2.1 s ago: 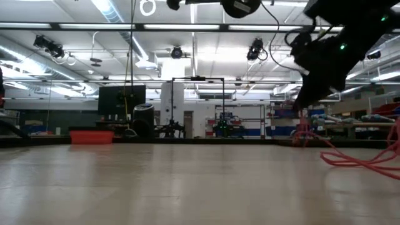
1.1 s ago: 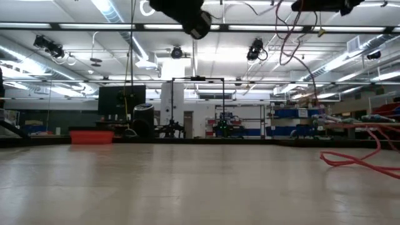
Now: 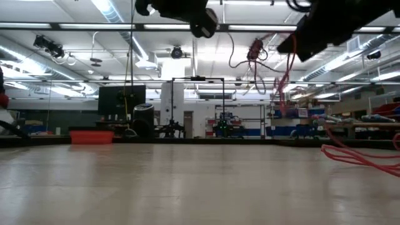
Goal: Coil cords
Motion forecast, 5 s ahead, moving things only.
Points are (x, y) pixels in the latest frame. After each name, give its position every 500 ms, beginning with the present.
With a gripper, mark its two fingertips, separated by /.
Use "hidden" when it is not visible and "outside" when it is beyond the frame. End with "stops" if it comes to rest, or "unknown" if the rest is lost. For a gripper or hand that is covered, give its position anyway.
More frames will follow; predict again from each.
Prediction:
black spool: (204, 22) (205, 34) (206, 45) (207, 51) (208, 48) (208, 46) (219, 25) (233, 0) (234, 0) hidden hidden
red cord: (312, 111) (325, 122) (337, 132) (343, 140) (342, 142) (341, 144) (334, 140) (325, 134) stops
robot's left gripper: (195, 20)/(196, 20) outside (218, 13)/(218, 13) (193, 46)/(193, 46) (198, 43)/(198, 43) (198, 39)/(198, 39) (211, 26)/(211, 26) outside outside outside outside
robot's right gripper: (279, 52)/(278, 52) (287, 113)/(287, 113) (320, 109)/(321, 109) (318, 83)/(318, 83) (303, 61)/(304, 64) (362, 82)/(361, 91) (299, 64)/(300, 69) (270, 67)/(272, 68) (271, 68)/(272, 68) (280, 38)/(280, 40) (270, 44)/(271, 45)

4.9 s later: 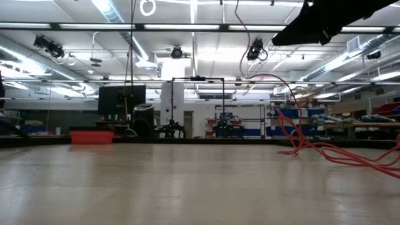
black spool: hidden hidden hidden hidden hidden (211, 21) (203, 46) (198, 56) (207, 55) (216, 40) (219, 10)
red cord: (325, 133) (325, 133) (325, 133) (325, 133) (324, 132) (321, 133) (318, 138) (314, 135) (329, 129) (337, 129) (339, 132)
robot's left gripper: outside outside outside outside outside (201, 14)/(201, 14) (192, 45)/(192, 45) (187, 52)/(188, 52) (195, 52)/(196, 52) (205, 37)/(205, 37) (207, 6)/(207, 6)
robot's right gripper: (273, 41)/(274, 42) (258, 59)/(258, 61) (271, 74)/(270, 76) (272, 77)/(271, 78) (274, 75)/(274, 75) (258, 63)/(258, 63) (254, 36)/(254, 36) outside outside outside outside

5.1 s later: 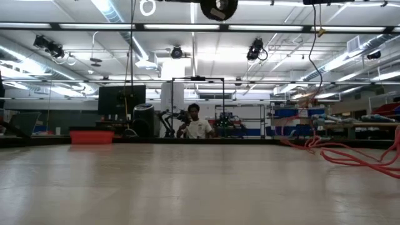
black spool: (219, 3) hidden hidden (210, 7) (211, 22) (215, 26) (221, 21) (228, 9) (234, 0) (238, 0) (238, 0)
red cord: (339, 133) (336, 136) (332, 139) (329, 141) (323, 141) (315, 138) (310, 141) stops
robot's left gripper: outside outside outside (199, 8)/(199, 8) (200, 25)/(201, 25) (204, 29)/(204, 29) (209, 26)/(209, 26) (219, 1)/(219, 1) outside outside outside
robot's right gripper: (305, 0)/(305, 0) (297, 18)/(297, 18) (283, 67)/(283, 67) (254, 98)/(254, 98) (228, 80)/(228, 80) (227, 47)/(227, 48) (239, 15)/(239, 16) (252, 28)/(255, 28) (255, 2)/(257, 4) outside outside

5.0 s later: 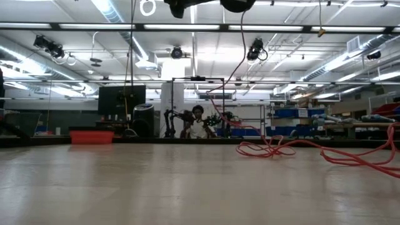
black spool: (238, 0) (244, 0) hidden hidden hidden hidden (267, 20) (265, 19) (263, 0) (269, 0) hidden
robot's left gripper: outside (222, 6)/(224, 3) (228, 16)/(228, 9) (248, 34)/(253, 29) (252, 34)/(252, 34) (228, 27)/(228, 27) (232, 13)/(232, 13) (233, 3)/(233, 3) (238, 65)/(239, 64) (239, 80)/(243, 76) (246, 71)/(250, 63)
robot's right gripper: outside outside outside outside outside outside (279, 20)/(279, 21) (277, 26)/(276, 26) outside outside outside

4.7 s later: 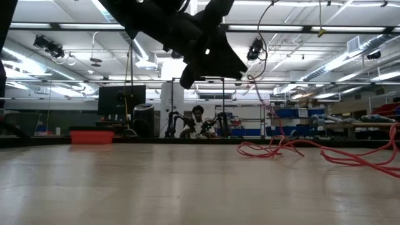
black spool: hidden hidden hidden hidden hidden hidden hidden hidden (312, 2) (334, 15) (344, 23)
red cord: (315, 137) (316, 137) (317, 137) (317, 137) (316, 137) (315, 138) (313, 139) (314, 139) (315, 139) (311, 136) (308, 129)
robot's left gripper: (242, 76)/(247, 70) (246, 71)/(251, 62) (256, 81)/(261, 72) (261, 73)/(266, 61) (258, 78)/(264, 69) (260, 75)/(261, 74) (244, 94)/(244, 94) (250, 90)/(250, 90) (251, 86)/(251, 86) (220, 75)/(220, 75) (202, 73)/(202, 73)
robot's right gripper: outside outside outside outside outside outside outside outside (325, 1)/(325, 1) (360, 12)/(359, 12) (365, 9)/(364, 9)

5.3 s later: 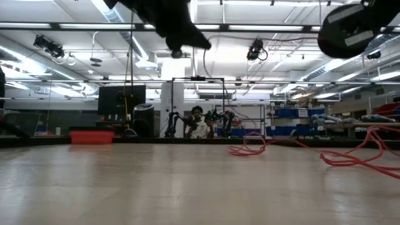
black spool: (348, 31) (319, 49) (269, 41) (218, 14) hidden hidden hidden hidden hidden hidden hidden
red cord: (307, 127) (305, 125) (304, 127) (304, 135) stops
robot's left gripper: (210, 45)/(210, 45) outside outside outside outside outside outside (247, 11)/(247, 2) (255, 41)/(256, 33) (257, 37)/(259, 30) (256, 40)/(256, 40)
robot's right gripper: (369, 29)/(369, 29) (338, 49)/(338, 49) (278, 55)/(278, 55) (232, 18)/(232, 18) outside outside outside outside outside stops

